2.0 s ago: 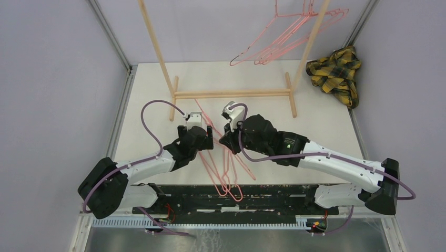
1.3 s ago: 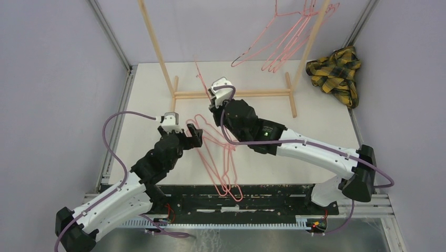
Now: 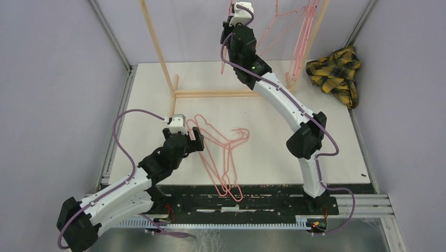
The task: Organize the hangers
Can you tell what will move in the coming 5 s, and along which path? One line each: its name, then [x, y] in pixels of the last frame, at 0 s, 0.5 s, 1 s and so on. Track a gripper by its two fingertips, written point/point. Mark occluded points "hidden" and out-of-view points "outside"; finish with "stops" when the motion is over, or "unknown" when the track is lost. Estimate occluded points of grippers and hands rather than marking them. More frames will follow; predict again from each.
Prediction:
pink wire hanger: [227, 33] [228, 38] [229, 34] [235, 30] [241, 27] [242, 26] [243, 25] [241, 31] [239, 31] [248, 30] [262, 30]
pink wire hanger: [275, 31] [275, 31] [276, 32] [276, 32] [277, 32] [279, 32] [281, 32] [281, 33] [280, 33] [282, 33] [286, 35]
robot's right gripper: [226, 23]/[226, 23] [226, 32]/[226, 32] [229, 23]/[229, 23] [234, 8]/[234, 8] [239, 13]/[239, 13] [239, 14]/[239, 14] [241, 6]/[241, 6] [238, 18]/[238, 18] [238, 17]/[238, 17] [238, 23]/[238, 23] [262, 20]/[262, 20]

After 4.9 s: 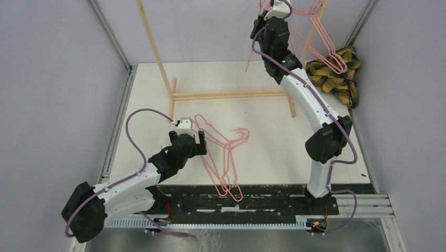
pink wire hanger: [259, 30] [275, 29] [279, 34] [280, 33] [282, 31] [281, 34] [283, 33] [281, 32] stops
pink wire hanger: [220, 157] [220, 157] [220, 157] [220, 157] [220, 157] [220, 157] [220, 157] [227, 150] [225, 124] [214, 89] [206, 43]
pink wire hanger: [309, 33] [305, 33] [302, 33] stops
pink wire hanger: [315, 32] [310, 33] [308, 33] [309, 32] [309, 30] [310, 31] [310, 33] [311, 34] [310, 34] [307, 33] [305, 32]
robot's right gripper: [258, 21]/[258, 21] [279, 19]/[279, 19] [276, 28]/[287, 32] [297, 29]/[316, 32] [234, 119]/[245, 113] [235, 161]/[242, 158] [230, 165]/[235, 163] [236, 158]/[236, 158] [245, 129]/[245, 129] [231, 92]/[231, 92] [224, 49]/[224, 49]

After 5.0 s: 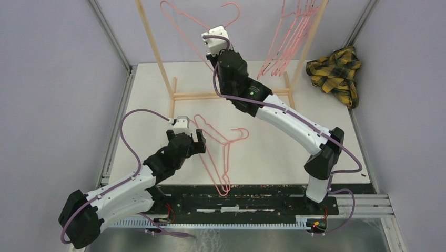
pink wire hanger: [278, 34] [282, 33] [288, 31] [286, 31] [289, 30] [285, 30] [282, 30] [287, 31] stops
pink wire hanger: [206, 43] [219, 28] [238, 19] [245, 23] [255, 31] [255, 35] [255, 34] [253, 34] [252, 33] stops
robot's left gripper: [185, 139]/[204, 139] [185, 140]/[204, 140] [185, 140]/[204, 140] [184, 140]/[203, 140] [184, 141]/[203, 141] [185, 143]/[204, 143] [184, 146]/[203, 145] stops
robot's right gripper: [224, 49]/[224, 49] [234, 33]/[234, 33] [246, 25]/[246, 25] [245, 28]/[249, 27] [245, 46]/[268, 42] [250, 50]/[276, 41] [233, 134]/[246, 126] [229, 156]/[239, 151] [224, 157]/[232, 154] [228, 152]/[228, 152] [230, 150]/[238, 147]

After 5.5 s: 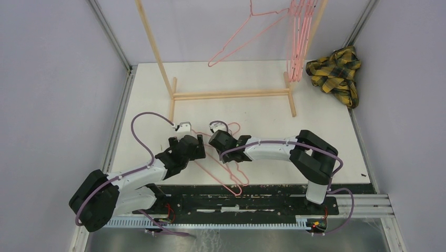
pink wire hanger: [222, 152] [222, 152] [222, 152] [222, 150] [223, 148] [223, 144] [225, 137] [220, 107] [212, 64] [216, 29] [224, 23]
pink wire hanger: [213, 163] [213, 164] [214, 162] [216, 158] [218, 154] stops
robot's left gripper: [184, 149]/[202, 148] [183, 149]/[201, 147] [183, 150]/[201, 148] [182, 150]/[201, 148] [183, 147]/[201, 145] [184, 145]/[202, 143] [187, 137]/[204, 134] [187, 138]/[204, 135] [185, 139]/[203, 137] stops
robot's right gripper: [225, 156]/[231, 152] [224, 154]/[230, 151] [221, 158]/[226, 155] [222, 157]/[222, 157] [230, 149]/[230, 149] [230, 139]/[230, 139] [235, 132]/[235, 132] [231, 102]/[231, 102] [225, 56]/[225, 56] [230, 24]/[230, 24] [231, 24]/[231, 24]

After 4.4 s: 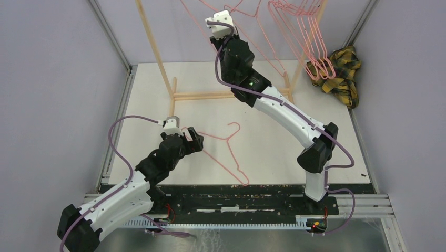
pink wire hanger: [258, 33] [255, 33] [256, 31] [271, 31] [287, 31] [284, 32] [280, 33] [280, 31] [281, 33] [282, 34] [278, 34]
pink wire hanger: [215, 31] [221, 23] [235, 22] [263, 23] [280, 25] [272, 30] stops
robot's left gripper: [184, 140]/[202, 137] [183, 141]/[200, 138] [182, 141]/[200, 138] [182, 141]/[200, 138] [182, 142]/[199, 139] [181, 144]/[199, 141] [181, 146]/[199, 143] stops
robot's right gripper: [229, 29]/[229, 29] [230, 26]/[230, 26] [241, 21]/[241, 21] [267, 19]/[267, 19] [279, 23]/[280, 23] [273, 43]/[294, 41] [281, 48]/[306, 44] [238, 113]/[251, 106] [231, 154]/[239, 148] [230, 159]/[235, 156] [232, 154]/[232, 154]

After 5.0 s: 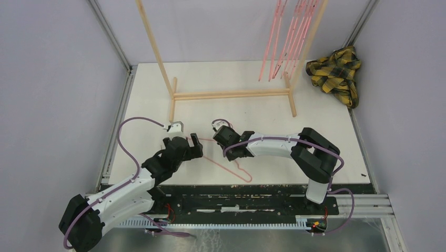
pink wire hanger: [219, 152] [220, 149] [221, 148] [221, 148] [221, 148] [221, 148] [221, 146] stops
robot's left gripper: [183, 148]/[201, 145] [186, 149]/[203, 146] [189, 152]/[206, 148] [190, 147]/[207, 143] [189, 147]/[206, 143] [189, 147]/[206, 143] [191, 148]/[207, 144] [194, 147]/[211, 143] [199, 145]/[213, 141] [207, 144]/[210, 143] [207, 146]/[207, 146]
robot's right gripper: [232, 154]/[232, 154] [235, 149]/[235, 149] [233, 148]/[235, 148] [223, 144]/[229, 141] [228, 142]/[232, 140] [227, 139]/[227, 139] [227, 134]/[227, 134] [226, 134]/[226, 134] [224, 132]/[224, 132] [220, 135]/[220, 135] [218, 135]/[218, 135]

